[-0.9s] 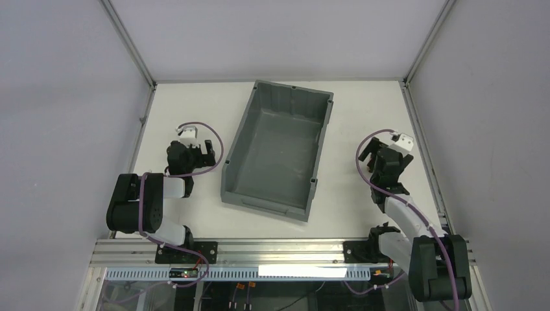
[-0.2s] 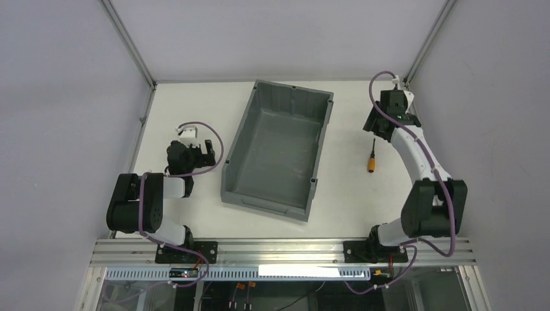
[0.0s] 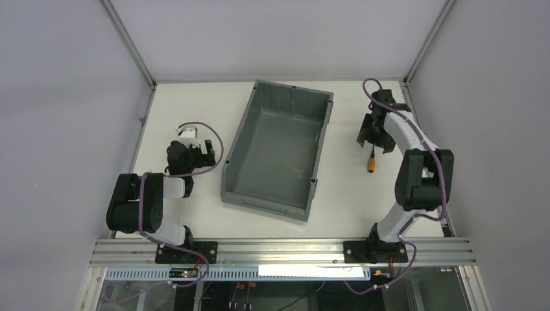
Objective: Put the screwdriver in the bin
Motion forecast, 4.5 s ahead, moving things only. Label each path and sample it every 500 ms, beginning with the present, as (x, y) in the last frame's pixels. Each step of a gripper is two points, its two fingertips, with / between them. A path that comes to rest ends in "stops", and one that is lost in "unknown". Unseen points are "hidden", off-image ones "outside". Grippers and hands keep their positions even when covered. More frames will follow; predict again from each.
orange-handled screwdriver: (372, 157) (363, 133) (354, 108) (312, 114) (278, 140) (278, 151) stops
right gripper: (360, 145)/(384, 152) (353, 129)/(371, 135) (347, 113)/(357, 118) (306, 121)/(313, 124) (273, 145)/(280, 147) (274, 153)/(282, 155) (269, 155)/(287, 159) (305, 136)/(328, 141) (337, 131)/(364, 138) (353, 151)/(384, 160)

